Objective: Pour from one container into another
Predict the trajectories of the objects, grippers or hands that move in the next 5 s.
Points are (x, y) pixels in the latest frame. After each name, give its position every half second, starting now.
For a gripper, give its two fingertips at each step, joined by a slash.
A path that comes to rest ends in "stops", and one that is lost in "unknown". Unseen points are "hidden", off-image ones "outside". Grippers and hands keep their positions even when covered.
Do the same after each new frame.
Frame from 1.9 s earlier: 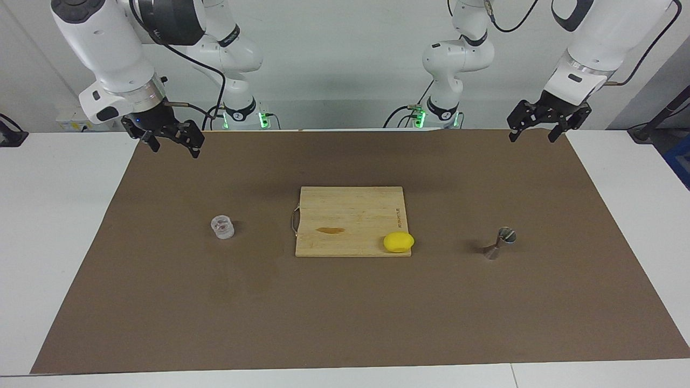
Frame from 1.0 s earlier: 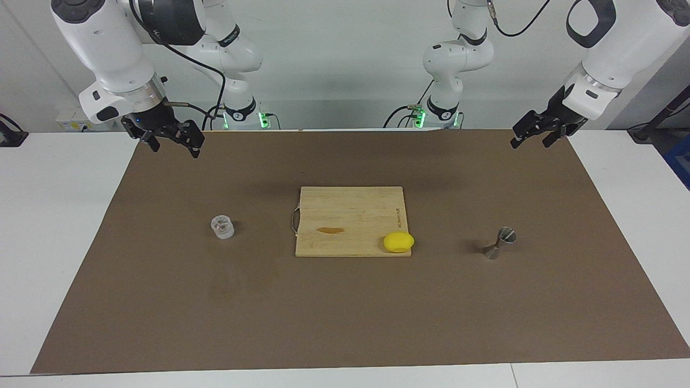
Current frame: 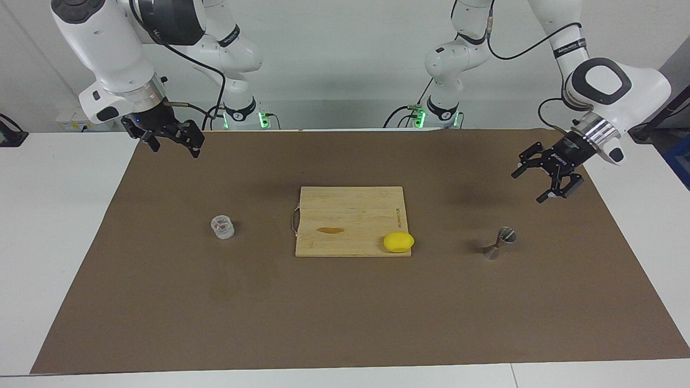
robot's left gripper: (536, 200)/(513, 178) (536, 216)/(507, 197) (523, 229)/(493, 213) (516, 235)/(485, 221) (520, 238)/(489, 225) (519, 240)/(489, 229) (522, 242)/(493, 231) (522, 245)/(493, 235) (520, 245)/(494, 236) stops

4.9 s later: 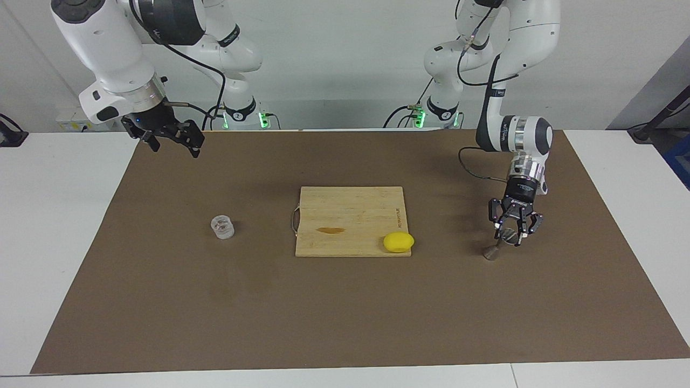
metal jigger: (500, 244) (476, 247) (406, 230) (340, 213) (331, 213) (324, 212) stops
robot's left gripper: (516, 246)/(498, 239) (491, 250)/(472, 242) (423, 236)/(406, 224) (345, 218)/(333, 204) (331, 222)/(320, 208) (325, 220)/(315, 206) (323, 222)/(314, 209) (325, 224)/(315, 210) (333, 227)/(316, 203) (325, 218)/(309, 193) (341, 212)/(322, 188)
robot's right gripper: (159, 149)/(196, 155) (155, 139)/(193, 145) (155, 145)/(189, 155) (168, 149)/(187, 169) (182, 170)/(187, 197) (194, 201)/(192, 229) (203, 211)/(199, 238) (209, 216)/(206, 242) (218, 218)/(215, 244) (220, 219)/(216, 244) (230, 220)/(226, 246)

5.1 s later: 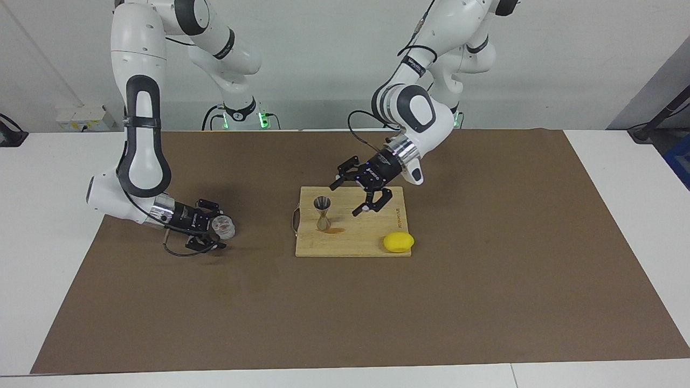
small clear glass: (223, 226) (223, 227) (222, 231) (236, 226) (272, 212) (298, 206) (306, 206) stops
robot's left gripper: (353, 215)/(331, 191) (415, 233)/(390, 215) (481, 247)/(463, 234) (494, 251)/(503, 240) (500, 227)/(526, 218) (519, 173)/(555, 172) (520, 162)/(556, 161) (521, 160)/(557, 160) (524, 146)/(559, 146) (515, 137)/(551, 139) (515, 137)/(552, 139)
robot's right gripper: (230, 220)/(226, 245) (229, 222)/(225, 245) (229, 226)/(226, 240) (241, 221)/(240, 235) (275, 209)/(276, 224) (297, 203)/(299, 218) (300, 203)/(303, 218) (301, 203)/(305, 217) (301, 203)/(307, 216) stops

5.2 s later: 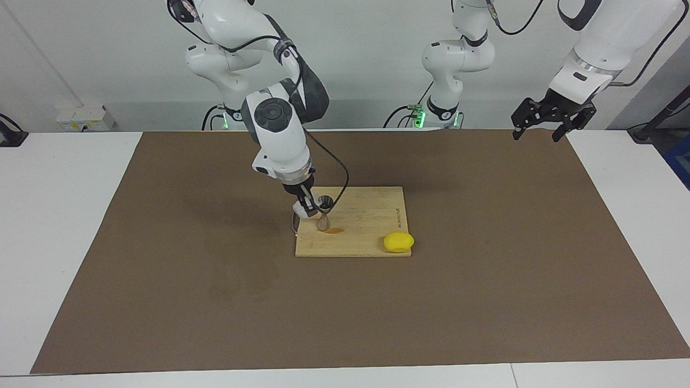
small clear glass: (307, 207) (308, 206) (298, 207) (267, 216) (237, 224) (226, 226) (228, 224) stops
robot's right gripper: (304, 201)/(311, 214) (302, 202)/(307, 216) (301, 203)/(304, 218) (272, 212)/(272, 227) (235, 220)/(233, 235) (230, 222)/(230, 236) (234, 218)/(235, 231) (232, 215)/(235, 230) (219, 212)/(225, 234) (202, 211)/(215, 229) (207, 197)/(235, 206)

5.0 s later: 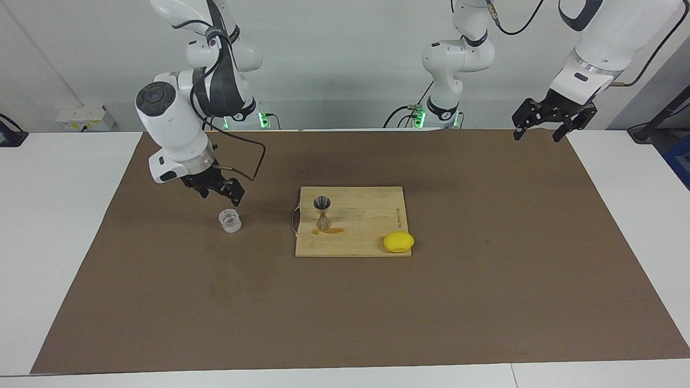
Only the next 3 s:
robot's right gripper: (207, 196)/(236, 205) (166, 158)/(203, 162) (147, 139)/(185, 146) (159, 141)/(196, 146) (155, 137)/(192, 143) stops

